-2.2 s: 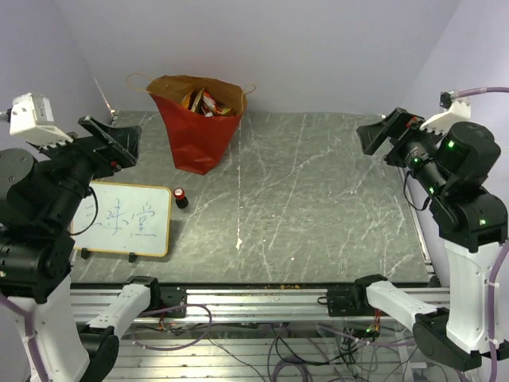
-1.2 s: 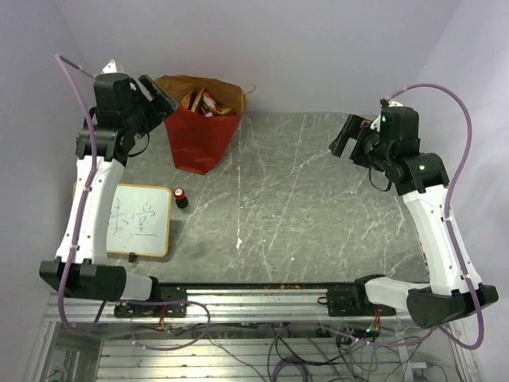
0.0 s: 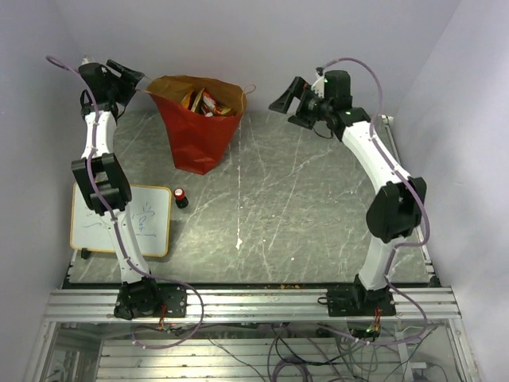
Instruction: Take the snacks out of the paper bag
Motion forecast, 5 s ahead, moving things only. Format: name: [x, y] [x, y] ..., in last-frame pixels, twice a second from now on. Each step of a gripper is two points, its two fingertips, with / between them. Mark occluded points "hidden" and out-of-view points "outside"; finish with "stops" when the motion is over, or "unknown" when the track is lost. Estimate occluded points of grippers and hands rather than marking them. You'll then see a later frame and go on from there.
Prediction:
red paper bag: [198, 124] [198, 124] [198, 124] [198, 124] [210, 123] [228, 141] [242, 167] [251, 168] [258, 176] stops
orange Kettle Honey Dijon chip bag: [188, 103] [188, 103] [188, 103] [188, 103] [201, 108] [220, 131] [236, 157] [246, 158] [256, 164] stops
tan and teal chip bag: [197, 103] [197, 103] [197, 103] [197, 103] [210, 109] [230, 134] [248, 165] [255, 166] [263, 174] [259, 172] [257, 173]
red Doritos bag: [206, 111] [206, 111] [206, 111] [206, 111] [219, 118] [238, 145] [252, 177] [259, 181] [265, 191] stops
robot's left gripper: [137, 91]/[145, 75] [138, 83]/[143, 72] [141, 76]/[143, 69] [147, 59]/[147, 59] [178, 58]/[178, 58] [203, 71]/[203, 71] [218, 78]/[218, 78] [240, 85]/[240, 85] [254, 103]/[254, 103] [253, 105]/[253, 105] [252, 108]/[252, 108]
robot's right gripper: [270, 108]/[287, 120] [236, 94]/[248, 106] [231, 82]/[242, 92] [234, 84]/[237, 88] [254, 92]/[255, 93] [278, 124]/[279, 125] [289, 175]/[290, 175] [296, 199]/[297, 199] [311, 200]/[339, 202] [284, 168]/[308, 174] [265, 158]/[273, 163]

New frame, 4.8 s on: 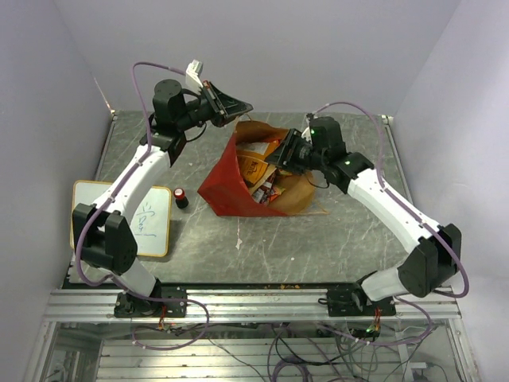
orange Kettle Honey Dijon chip bag: [252, 163] [251, 163] [251, 163] [254, 162] [259, 161] [268, 152] [293, 146] [354, 156] [364, 196] [356, 212] [353, 204]
robot's left gripper: [252, 107]/[252, 107] [252, 112]/[252, 112] [256, 117]/[256, 117] [260, 119]/[260, 119] [260, 119]/[260, 119] [255, 113]/[255, 113] [244, 106]/[244, 106] [241, 106]/[241, 106] [239, 106]/[239, 106] stops
robot's right gripper: [266, 160]/[275, 165] [265, 152]/[273, 158] [261, 156]/[271, 163] [255, 155]/[263, 163] [258, 156]/[259, 157] [273, 139]/[273, 140] [305, 118]/[306, 119] [357, 118]/[358, 119] [389, 164]/[390, 165] [366, 187]/[367, 188] [365, 169]/[366, 170]

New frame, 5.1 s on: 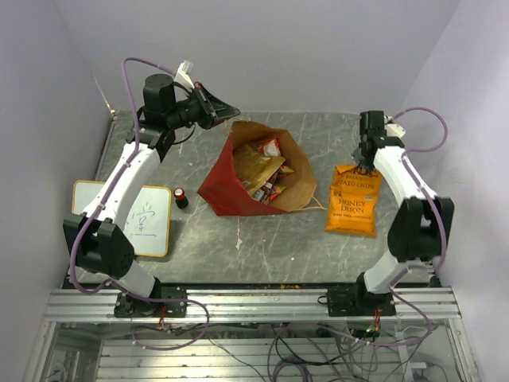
red paper bag: [259, 173] [258, 174] [255, 175] [254, 174] [254, 175] [255, 177] [255, 177] [255, 177] [258, 182] [254, 182] [248, 178]
orange Kettle Honey Dijon chip bag: [354, 200] [350, 187] stops
tan and teal chip bag: [254, 168] [254, 169] [250, 169] [249, 169] [249, 169] [250, 170] [250, 171] [250, 170] [256, 163] [249, 161] [245, 151]
red Doritos bag: [262, 188] [261, 188] [258, 188] [258, 187] [258, 187] [258, 190] [259, 190] [260, 190] [262, 189] [259, 186] [252, 183]
robot's left gripper: [238, 111]/[238, 111] [233, 115]/[233, 115] [231, 118]/[231, 118] [231, 120]/[231, 120] [230, 121]/[230, 121] [235, 130]/[235, 130] [236, 130]/[236, 130] [236, 130]/[236, 130] [235, 133]/[235, 133] [224, 124]/[224, 124] [215, 120]/[215, 120]
robot's right gripper: [362, 163]/[363, 164] [339, 156]/[353, 167] [337, 164]/[359, 180] [324, 184]/[347, 194] [293, 159]/[313, 164] [255, 185]/[268, 193] [252, 179]/[261, 187] [256, 181]/[256, 181] [254, 166]/[255, 167] [254, 151]/[254, 152] [250, 130]/[251, 130]

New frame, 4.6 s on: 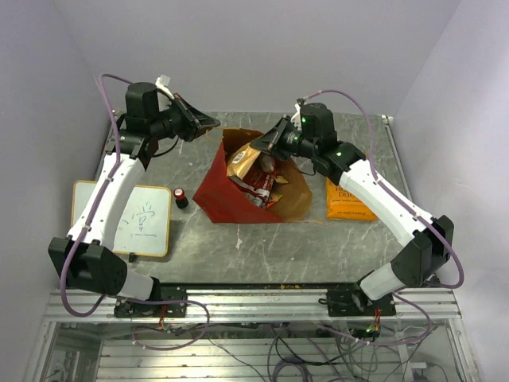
tan and teal chip bag: [245, 158] [246, 148] [290, 121] [345, 88] [348, 114] [349, 133] [346, 151] [343, 170] [342, 185] [341, 189] [341, 189]
robot's right gripper: [252, 144]/[252, 145] [253, 124]/[254, 125] [280, 79]/[280, 79] [346, 53]/[347, 54] [354, 104]/[355, 105] [359, 104]/[359, 105] [359, 143]/[360, 144] [362, 176]/[363, 177] [355, 210]/[355, 211] [350, 217]/[355, 227] [346, 191]/[362, 208]

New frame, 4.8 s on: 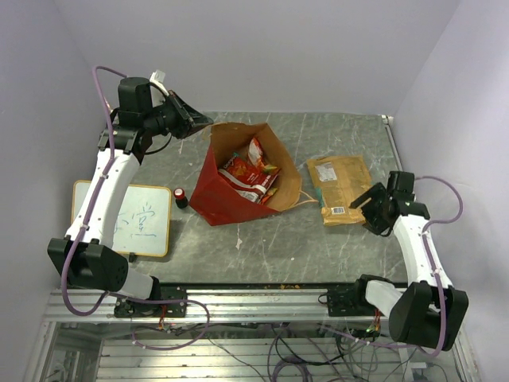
red paper bag: [245, 175] [246, 176] [247, 177] [248, 178] [250, 180] [251, 184] [251, 185] [251, 185] [251, 185] stops
tan and teal chip bag: [341, 189] [341, 189] [341, 189] [346, 189] [351, 190] stops
red Doritos bag: [246, 177] [247, 179] [249, 181] [250, 181] [252, 183] [254, 185] [254, 186] [254, 186] [253, 186] [253, 186] [257, 183]
robot's left gripper: [211, 121]/[211, 120] [212, 120]/[213, 120] [213, 120]/[213, 120] [212, 120]/[212, 120] [230, 125]/[230, 125] [237, 132]/[237, 132] [241, 137]/[241, 137] [242, 143]/[242, 143] [242, 147]/[242, 147] [239, 152]/[239, 152] [236, 146]/[236, 146]
robot's right gripper: [351, 207]/[364, 224] [299, 174]/[318, 182] [281, 169]/[301, 174] [297, 166]/[316, 172] [303, 149]/[323, 156] [264, 182]/[278, 184] [263, 190]/[276, 196] [263, 193]/[276, 203] [259, 193]/[266, 199] [262, 189]/[263, 190] [266, 183]/[267, 184]

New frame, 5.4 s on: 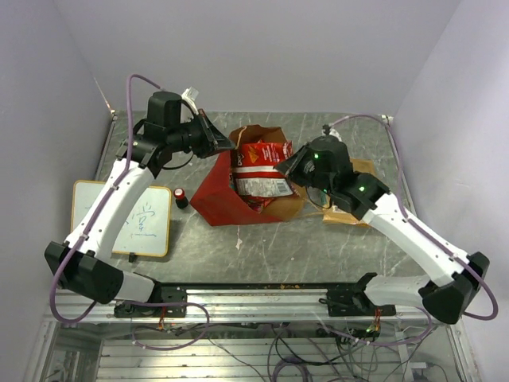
red paper bag: [249, 179] [247, 176] [243, 172] [243, 172] [243, 172] [244, 173] [246, 174] [246, 174] [236, 169] [231, 166] [231, 166]
red Doritos bag: [262, 169] [296, 140] [336, 116] [353, 134] [370, 152] [356, 171] [356, 178] [356, 184] [352, 184] stops
robot's left gripper: [235, 145]/[235, 145] [236, 146]/[236, 146] [230, 142]/[230, 142] [228, 143]/[228, 143] [229, 147]/[229, 147] [229, 147]/[229, 147] [228, 150]/[228, 150] [227, 152]/[227, 152] [227, 151]/[227, 151] [222, 141]/[222, 141] [170, 130]/[188, 120]
robot's right gripper: [277, 166]/[278, 166] [307, 138]/[308, 139] [350, 112]/[351, 113] [386, 109]/[386, 110] [379, 147]/[379, 148] [375, 177]/[375, 178] [364, 197]/[364, 200] [356, 204]/[356, 205] [354, 199]/[355, 200] [356, 202]/[357, 203] [356, 198]/[365, 216]

